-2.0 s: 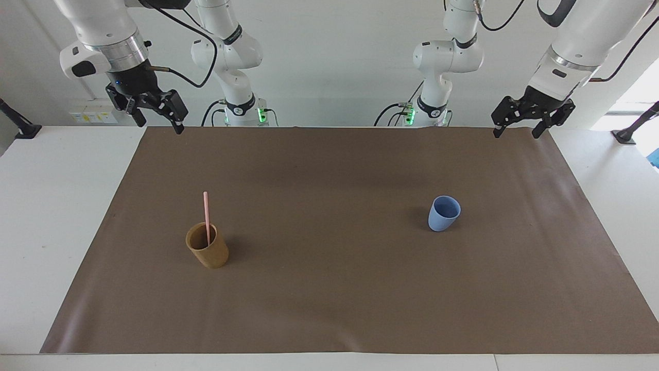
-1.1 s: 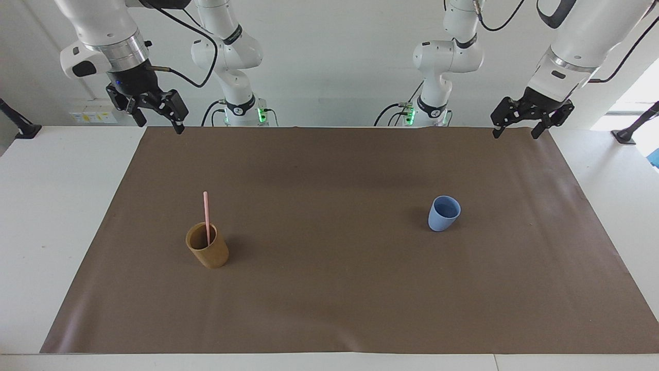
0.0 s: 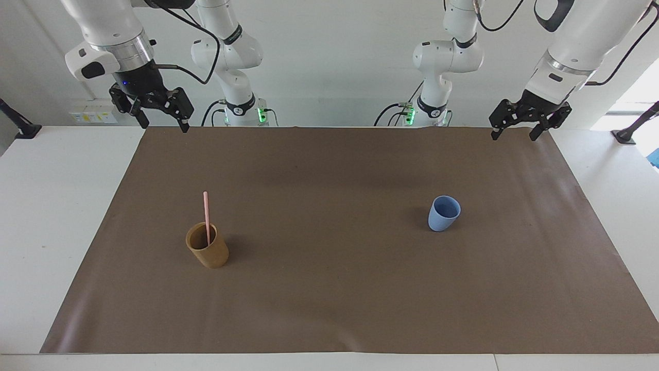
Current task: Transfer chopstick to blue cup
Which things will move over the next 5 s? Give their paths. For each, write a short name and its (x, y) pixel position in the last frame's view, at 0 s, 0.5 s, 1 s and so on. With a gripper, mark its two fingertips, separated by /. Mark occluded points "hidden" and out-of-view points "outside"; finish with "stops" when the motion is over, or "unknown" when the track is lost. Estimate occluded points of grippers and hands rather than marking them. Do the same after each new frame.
blue cup: (444, 213) (444, 213) (444, 213) (444, 213) (444, 213) (444, 214) (446, 212) (447, 204) (354, 205) (335, 205) (333, 211)
right gripper: (494, 139)/(533, 140) (479, 167)/(514, 168) (462, 190)/(494, 191) (449, 209)/(480, 210) (450, 210)/(477, 211) (453, 211)/(468, 212) (458, 208)/(463, 209) (459, 198)/(464, 199) (365, 199)/(370, 201) (346, 200)/(352, 202) (344, 205)/(349, 207)

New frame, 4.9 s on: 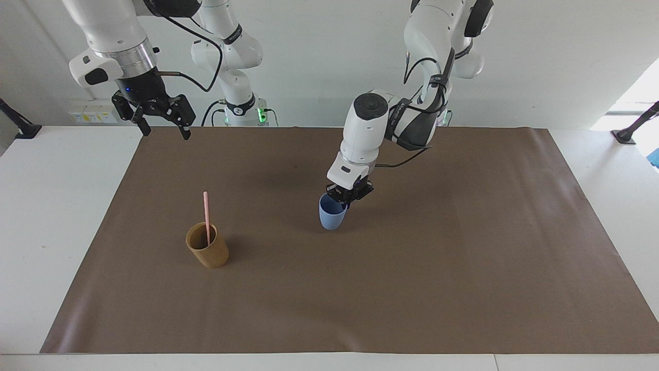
pink chopstick: (208, 227) (208, 227) (208, 227) (208, 227) (208, 227) (204, 221) (203, 201) (217, 174) (248, 169) (268, 168) (278, 169)
left gripper: (146, 135)/(186, 139) (151, 141)/(191, 145) (162, 156)/(201, 159) (174, 178)/(211, 180) (193, 197)/(215, 198) (195, 189)/(204, 189) (193, 165)/(198, 165) (206, 135)/(212, 135) (237, 130)/(243, 129) (259, 128)/(265, 127) (269, 128)/(274, 128)
right gripper: (344, 205)/(349, 207) (342, 206)/(354, 207) (338, 207)/(365, 203) (388, 189)/(423, 186) (447, 178)/(483, 177) (485, 152)/(523, 154) (498, 140)/(537, 143) (502, 135)/(542, 139) stops

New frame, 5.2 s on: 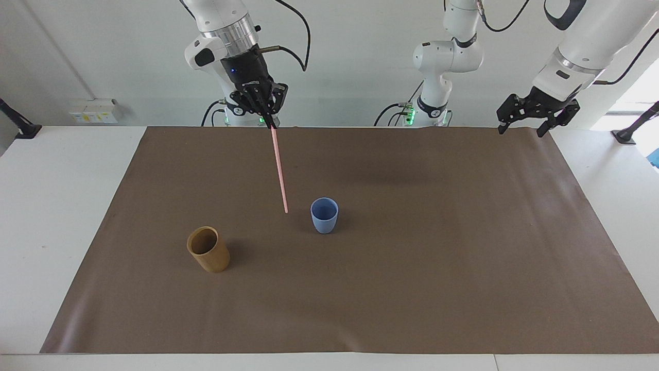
pink chopstick: (280, 169) (297, 171) (313, 180) (317, 189) (318, 200) stops
left gripper: (271, 128)/(277, 128) (286, 133)/(293, 133) (304, 148)/(310, 148) (309, 161)/(315, 161) (311, 175)/(318, 175) (289, 167)/(314, 176) (214, 154)/(250, 161) (175, 123)/(214, 130) (162, 113)/(202, 120) stops

